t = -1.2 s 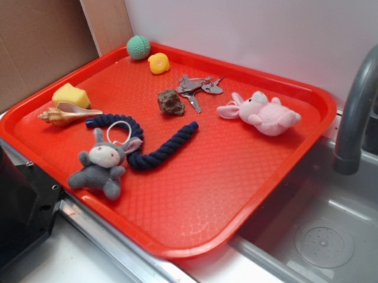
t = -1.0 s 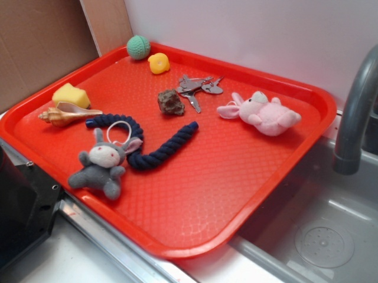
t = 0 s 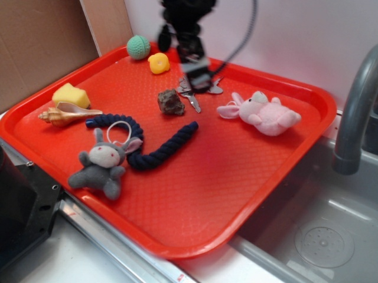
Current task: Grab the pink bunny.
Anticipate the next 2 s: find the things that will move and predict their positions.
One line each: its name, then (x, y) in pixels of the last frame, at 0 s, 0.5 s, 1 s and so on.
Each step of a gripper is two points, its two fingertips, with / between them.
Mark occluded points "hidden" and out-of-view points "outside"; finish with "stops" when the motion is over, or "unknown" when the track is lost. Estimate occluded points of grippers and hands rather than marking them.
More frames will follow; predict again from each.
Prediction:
pink plush bunny: (263, 114) (271, 118) (263, 119) (214, 92) (145, 15)
robot's right gripper: (198, 53)/(208, 84) (267, 103)/(268, 132) (269, 134)/(271, 159) (220, 94)/(227, 112) (91, 12)/(109, 17)

